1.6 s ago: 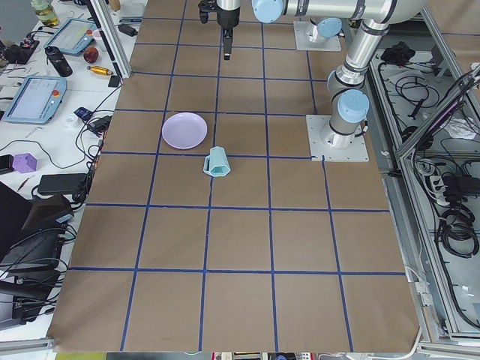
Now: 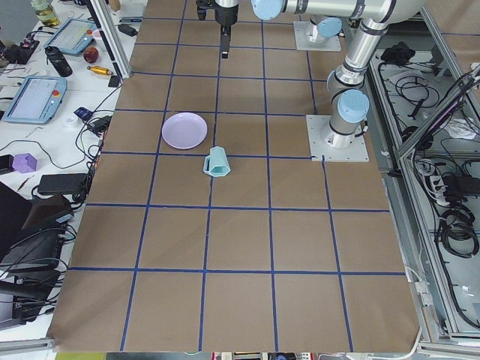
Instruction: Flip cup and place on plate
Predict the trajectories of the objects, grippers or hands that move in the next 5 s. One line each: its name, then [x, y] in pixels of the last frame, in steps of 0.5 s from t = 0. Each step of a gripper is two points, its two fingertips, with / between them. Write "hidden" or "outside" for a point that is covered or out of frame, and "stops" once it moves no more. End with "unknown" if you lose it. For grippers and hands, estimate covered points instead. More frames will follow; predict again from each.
robot's left gripper: [225, 59]/[225, 43] [223, 60]/[224, 44] [221, 91]/[221, 71] [223, 134]/[220, 111] [221, 157]/[219, 134] [218, 172]/[217, 150] [218, 174]/[216, 153] [217, 169]/[215, 150] [218, 167]/[216, 149] [218, 162]/[217, 153] [217, 158]/[217, 156]

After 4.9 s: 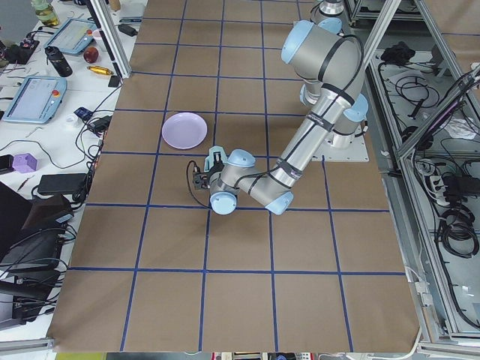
light teal faceted cup: [217, 160] [218, 148] [220, 135] [219, 122] [215, 113] [202, 113] [189, 112] [182, 114] [181, 120] stops
robot's left gripper: [217, 158]/[217, 156] [217, 152]/[217, 150] [221, 136]/[221, 134] [223, 113]/[223, 111] [217, 104]/[217, 102] [205, 103]/[205, 101] [192, 104]/[193, 103] [187, 108]/[188, 107] [187, 113]/[188, 112] stops

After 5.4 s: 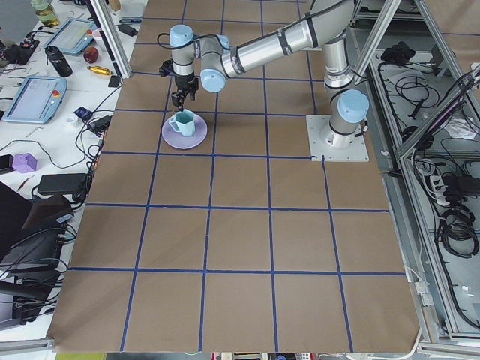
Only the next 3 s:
robot's left gripper: [182, 110]/[192, 101] [194, 92]/[204, 79] [220, 69]/[225, 56] [232, 58]/[232, 43] [234, 58]/[235, 43] [229, 56]/[229, 41] [223, 53]/[223, 39]

